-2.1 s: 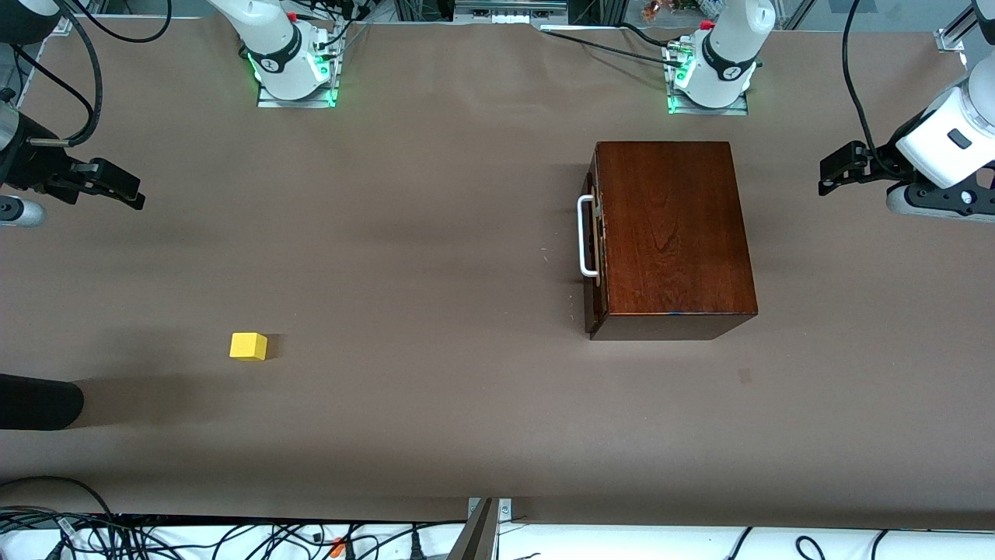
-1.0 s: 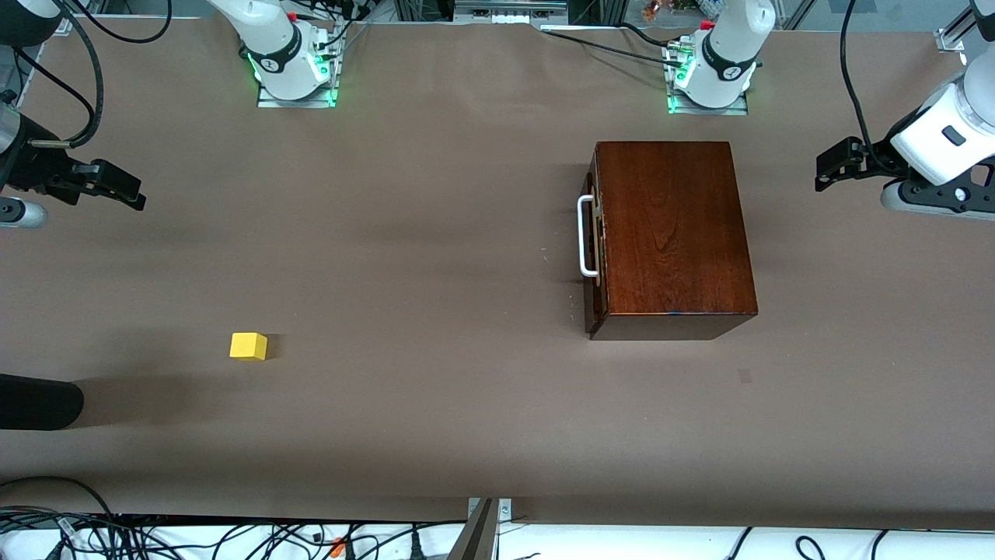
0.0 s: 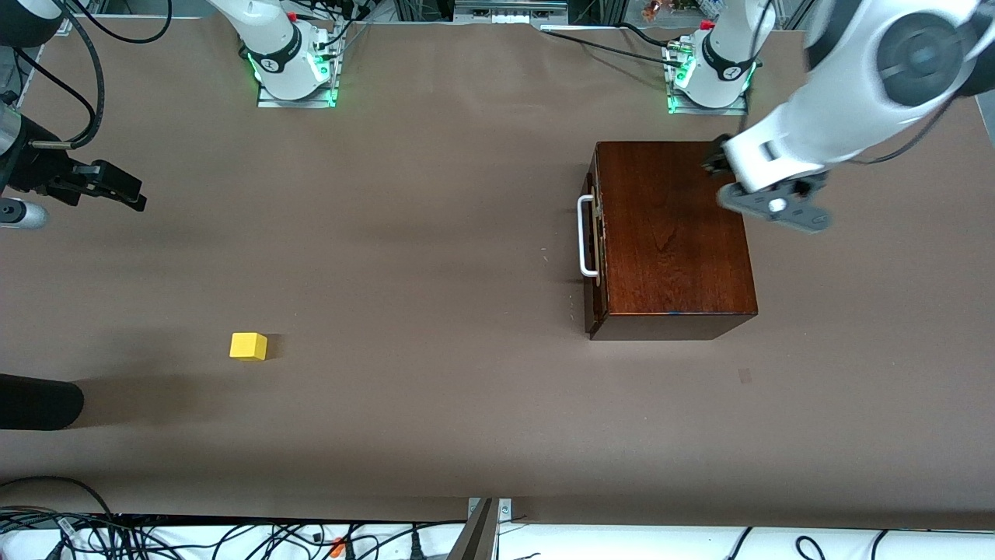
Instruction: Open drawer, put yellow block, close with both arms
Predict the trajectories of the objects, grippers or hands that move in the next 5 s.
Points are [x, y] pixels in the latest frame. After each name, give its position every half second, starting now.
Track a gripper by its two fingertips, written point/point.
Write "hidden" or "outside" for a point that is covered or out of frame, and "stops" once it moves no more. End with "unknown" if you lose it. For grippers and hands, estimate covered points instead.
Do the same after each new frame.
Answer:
robot's left gripper: [710, 174]/[766, 192] [606, 195]/[658, 209] [550, 212]/[598, 222] [539, 220]/[584, 228] [540, 224]/[584, 231] stops

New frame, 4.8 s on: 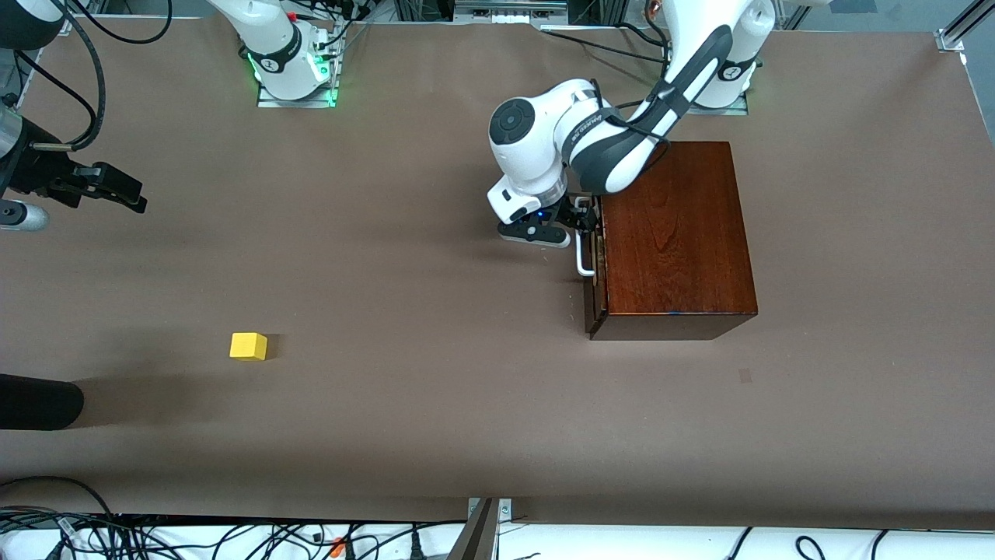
wooden drawer with white handle: [661, 236] [660, 236] [645, 236] [630, 236] [619, 236] stops
robot's left gripper: [541, 227]/[582, 233] [541, 234]/[582, 238] [519, 238]/[561, 242] [498, 236]/[540, 242] [496, 236]/[537, 242] [493, 234]/[535, 240] [498, 224]/[542, 227] [531, 213]/[580, 216] [630, 214]/[688, 227] [716, 202]/[779, 215] [799, 195]/[864, 203]
robot's right gripper: [80, 202]/[141, 207] [80, 202]/[141, 207] [80, 202]/[141, 207] [80, 203]/[141, 208] [78, 205]/[138, 210] [77, 205]/[138, 211] [85, 227]/[145, 230] [135, 279]/[192, 276] [178, 326]/[227, 324] [218, 338]/[259, 340] [229, 337]/[269, 338]

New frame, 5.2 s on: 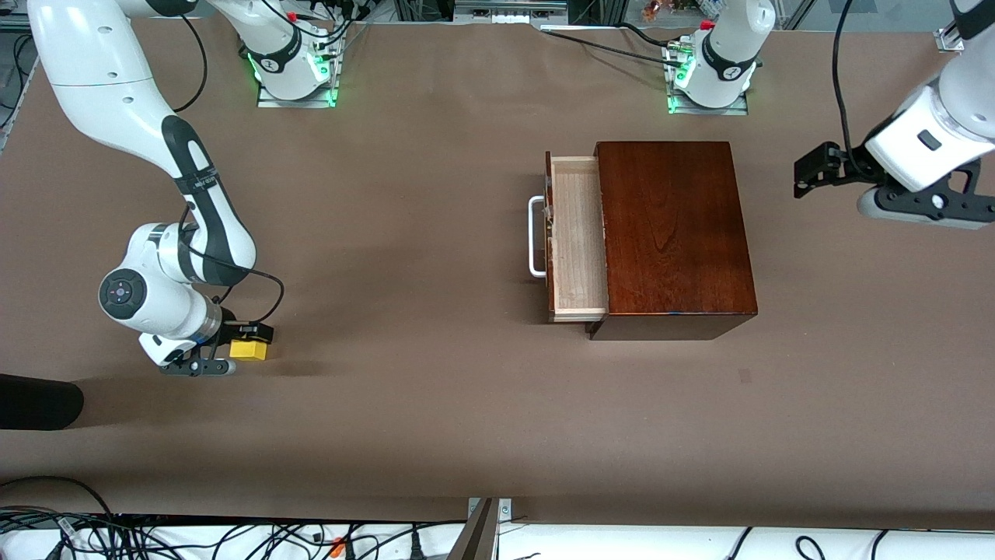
yellow block: [249, 347] [239, 348] [230, 296] [222, 244] [300, 206] [439, 188] [526, 184] [555, 187] [570, 193] [573, 202] [574, 206]
robot's right gripper: [228, 339]/[266, 340] [226, 350]/[250, 349] [187, 323]/[216, 322] [175, 233]/[207, 237] [292, 193]/[317, 211] [437, 170]/[451, 195] [527, 168]/[531, 195] [562, 171]/[563, 197] [573, 179]/[574, 204] [575, 193]/[575, 218] [568, 183]/[568, 225]

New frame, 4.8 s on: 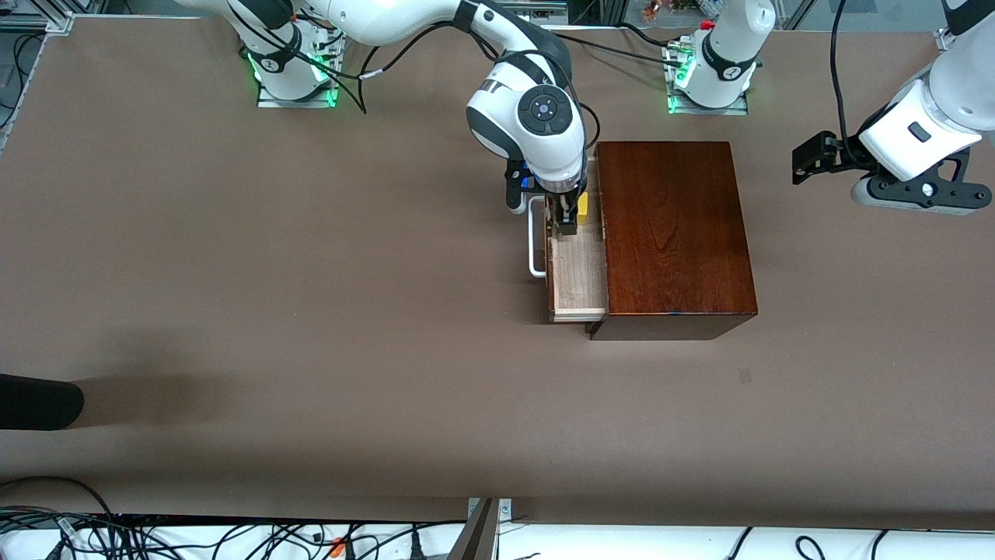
robot's left gripper: [797, 178]/[860, 185] [797, 177]/[860, 184] [797, 177]/[860, 184] [779, 163]/[840, 177] [676, 141]/[721, 173] [582, 158]/[602, 205] [530, 192]/[531, 237] [525, 210]/[522, 252] [530, 216]/[524, 257] [531, 216]/[525, 257] [522, 218]/[515, 258]
robot's right gripper: [572, 187]/[572, 226] [556, 178]/[557, 224] [429, 176]/[458, 221] [259, 184]/[312, 212] [117, 192]/[178, 199] [75, 185]/[137, 188] [73, 185]/[136, 188] [70, 185]/[132, 189] [70, 188]/[132, 192] stops

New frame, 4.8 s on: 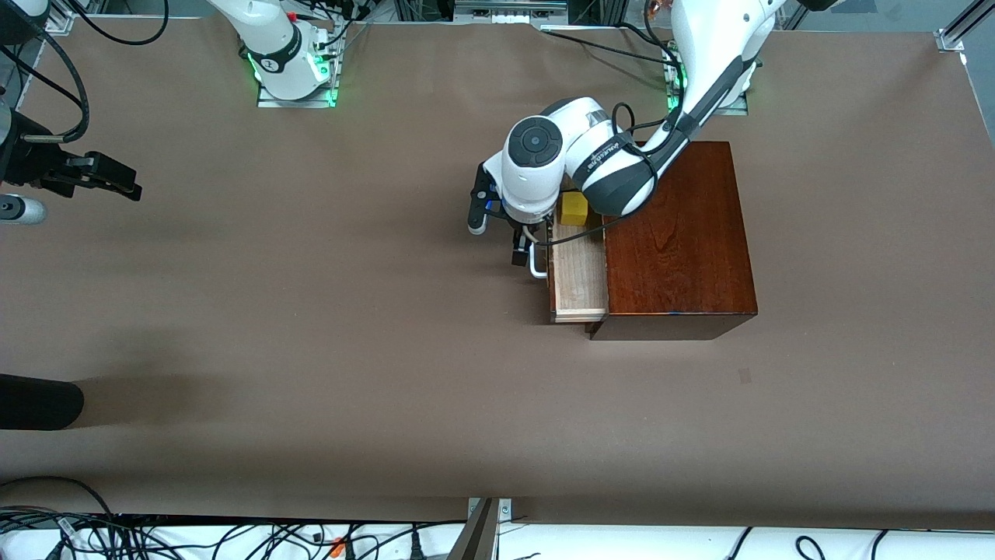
yellow block: [574, 207] [581, 207] [588, 207] [594, 207] hidden hidden hidden hidden hidden hidden hidden
wooden drawer with white handle: [616, 236] [623, 236] [630, 236] [638, 236] [649, 236] [659, 236] stops
robot's left gripper: [527, 217]/[521, 257] [522, 217]/[515, 257] [525, 216]/[519, 256] [549, 216]/[545, 258] [562, 222]/[561, 264] [567, 226]/[565, 268] [569, 227]/[567, 269] [572, 227]/[570, 269] [566, 224]/[566, 267] [585, 183]/[609, 226] [668, 154]/[716, 189]

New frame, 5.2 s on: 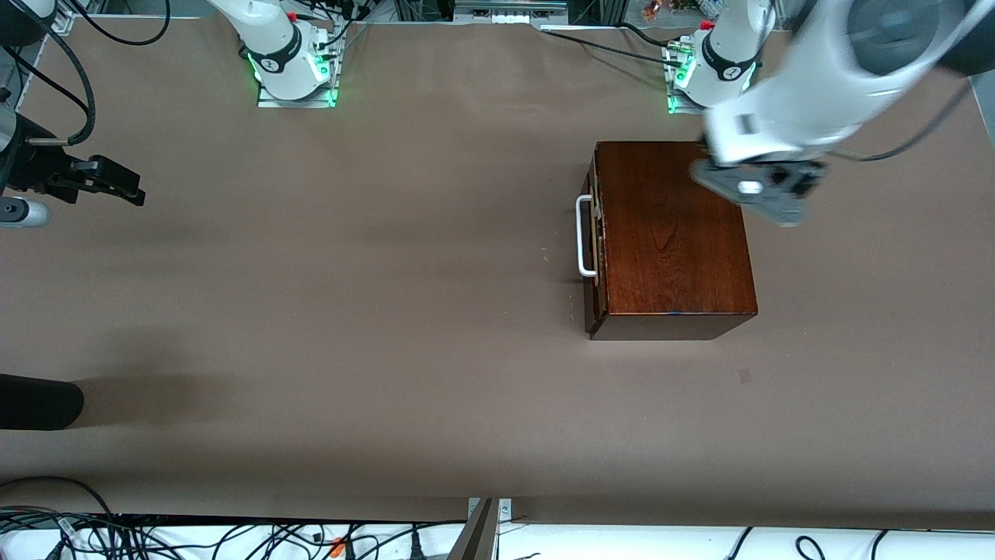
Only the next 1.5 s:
robot's left gripper: [711, 159]/[766, 189] [825, 173]/[893, 188] [841, 200]/[905, 204] [840, 197]/[904, 202]

